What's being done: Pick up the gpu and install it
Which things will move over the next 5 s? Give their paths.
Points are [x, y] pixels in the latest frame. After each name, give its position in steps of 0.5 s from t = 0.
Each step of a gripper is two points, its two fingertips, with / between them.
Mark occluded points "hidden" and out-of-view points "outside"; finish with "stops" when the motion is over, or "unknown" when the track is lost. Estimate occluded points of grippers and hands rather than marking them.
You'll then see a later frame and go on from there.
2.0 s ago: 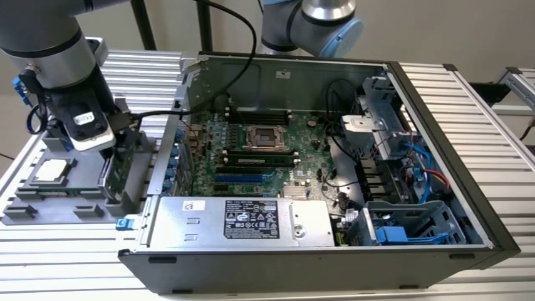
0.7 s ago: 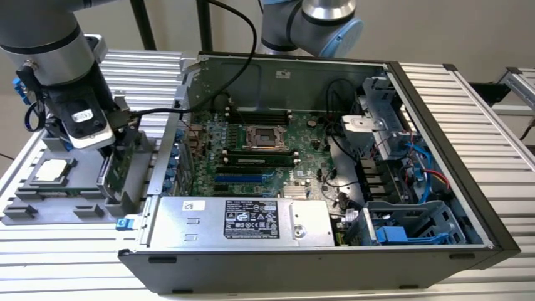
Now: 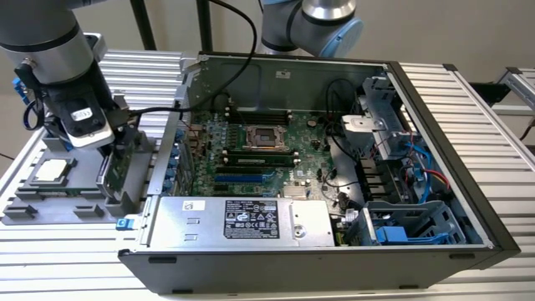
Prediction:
green graphics card: [116, 164] [116, 163] [116, 163] [116, 162] [115, 161] [115, 161] [114, 160] [113, 158] [112, 156] stops
gripper: [116, 156]/[116, 156] [116, 155]/[116, 155] [116, 155]/[116, 155] [116, 155]/[116, 155] [115, 154]/[115, 154] [115, 153]/[115, 153] [114, 151]/[114, 151] [113, 149]/[113, 149] [112, 148]/[112, 148] stops

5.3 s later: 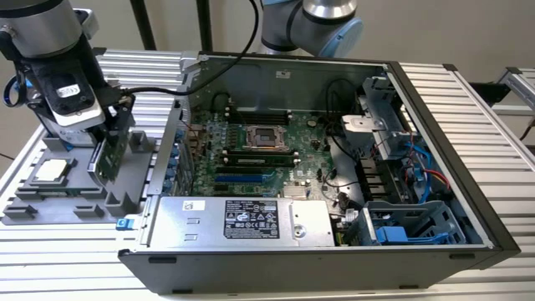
green graphics card: [110, 152] [110, 150] [109, 149] [109, 148] [108, 147] [107, 145] [107, 144] [106, 143] stops
gripper: [110, 143]/[110, 143] [109, 142]/[109, 142] [108, 140]/[108, 140] [108, 139]/[108, 139] [107, 138]/[107, 138] [106, 137]/[106, 137] [106, 136]/[106, 136] [105, 135]/[105, 135] stops

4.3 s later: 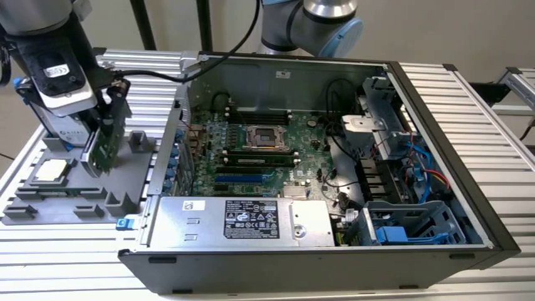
green graphics card: [105, 141] [105, 140] [104, 139] [104, 138] [103, 137] [103, 136] [103, 135] [102, 134] [101, 132] [100, 129] [99, 127]
gripper: [104, 133]/[104, 133] [104, 132]/[104, 132] [103, 131]/[103, 131] [103, 130]/[103, 130] [102, 129]/[102, 129] [102, 128]/[102, 128] [101, 127]/[101, 127] [101, 126]/[101, 126] [100, 124]/[100, 124] [98, 122]/[98, 122] [97, 120]/[97, 120]

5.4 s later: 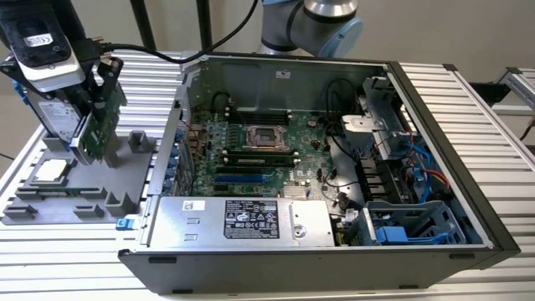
green graphics card: [99, 125] [98, 123] [97, 121] [96, 119] [94, 117] [93, 115] [92, 113] [92, 111] [91, 110] stops
gripper: [96, 118]/[96, 118] [95, 116]/[95, 116] [94, 114]/[94, 114] [93, 112]/[93, 112] [92, 111]/[92, 111] [92, 109]/[92, 109] [91, 107]/[91, 107] [90, 105]/[90, 105] [89, 104]/[89, 104] stops

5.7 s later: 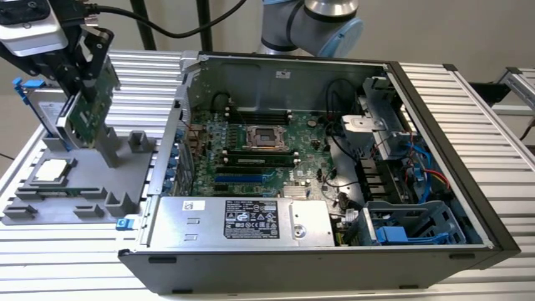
green graphics card: [88, 104] [87, 103] [87, 102] [86, 100] [85, 99] [85, 98] [84, 96] [83, 94] [82, 92] stops
gripper: [86, 99]/[86, 99] [86, 98]/[86, 98] [85, 97]/[85, 97] [84, 96]/[84, 96] [84, 94]/[84, 94] [83, 93]/[83, 93] [82, 91]/[82, 91] [81, 89]/[81, 89] [80, 87]/[80, 87] stops

